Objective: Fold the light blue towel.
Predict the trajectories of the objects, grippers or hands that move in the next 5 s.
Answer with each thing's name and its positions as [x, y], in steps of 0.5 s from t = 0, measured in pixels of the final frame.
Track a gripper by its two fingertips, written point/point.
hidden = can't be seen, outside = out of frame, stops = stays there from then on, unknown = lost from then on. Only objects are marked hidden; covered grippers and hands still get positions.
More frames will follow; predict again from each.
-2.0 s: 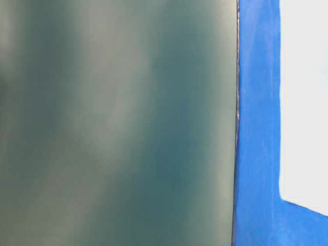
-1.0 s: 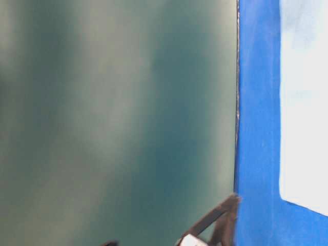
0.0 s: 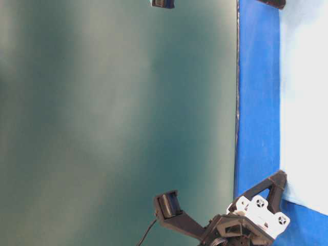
light blue towel: [305, 105] [301, 105] [297, 105] [299, 104] [322, 97] hidden hidden hidden hidden hidden hidden
left gripper: [285, 174]/[282, 172] [279, 180]/[277, 177] [274, 185]/[271, 182] [285, 196]/[281, 192] [327, 215]/[325, 212] outside outside [327, 215]/[327, 210] [327, 208]/[327, 196] [327, 206]/[327, 191] [327, 199]/[327, 192]

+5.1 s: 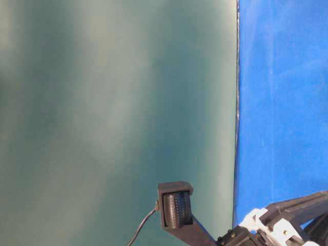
light blue towel: hidden [295, 124] [264, 122] [267, 97] [270, 72] [265, 42] [253, 7] [288, 13] [294, 42] [294, 47] [296, 55]
left gripper: [327, 197]/[327, 193] [277, 212]/[273, 207] [210, 203]/[205, 197] [209, 136]/[203, 130] [208, 68]/[201, 63] outside outside outside [327, 26]/[324, 23] [327, 52]/[326, 46] [284, 98]/[280, 91]
right gripper: outside outside outside outside [179, 71]/[176, 74] outside outside outside [235, 80]/[232, 84] [243, 86]/[239, 90] [223, 57]/[217, 62]

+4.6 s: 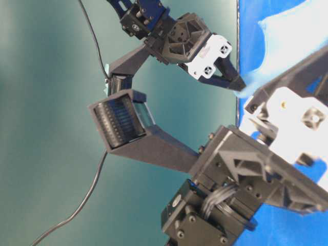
light blue towel: [294, 49] [296, 57] [298, 65] [298, 65] [298, 65] [298, 65] [300, 65] [300, 65] [292, 66] [283, 65] [293, 61]
left gripper: [327, 56]/[326, 49] [272, 109]/[267, 102] [219, 160]/[211, 153] [225, 143]/[218, 137] [230, 126]/[224, 122] [236, 109]/[232, 106] [277, 98]/[273, 96] [282, 99]/[278, 97] [268, 101]/[264, 98] [251, 100]/[247, 97] [283, 96]/[278, 92]
right gripper: [245, 86]/[240, 91] [217, 49]/[211, 54] [190, 13]/[184, 18] [207, 15]/[202, 19] [225, 17]/[221, 21] [242, 19]/[239, 22] [276, 31]/[273, 34] [280, 35]/[277, 39] [258, 40]/[255, 44] [243, 34]/[240, 38] outside

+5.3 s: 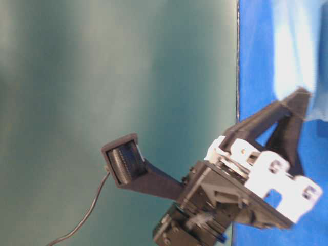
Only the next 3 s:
light blue towel: [302, 59] [317, 46] [317, 54] [317, 58] stops
left gripper: [310, 93]/[303, 89] [327, 108]/[326, 100] [327, 134]/[327, 104] [302, 129]/[274, 113] [187, 217]/[174, 190] outside outside

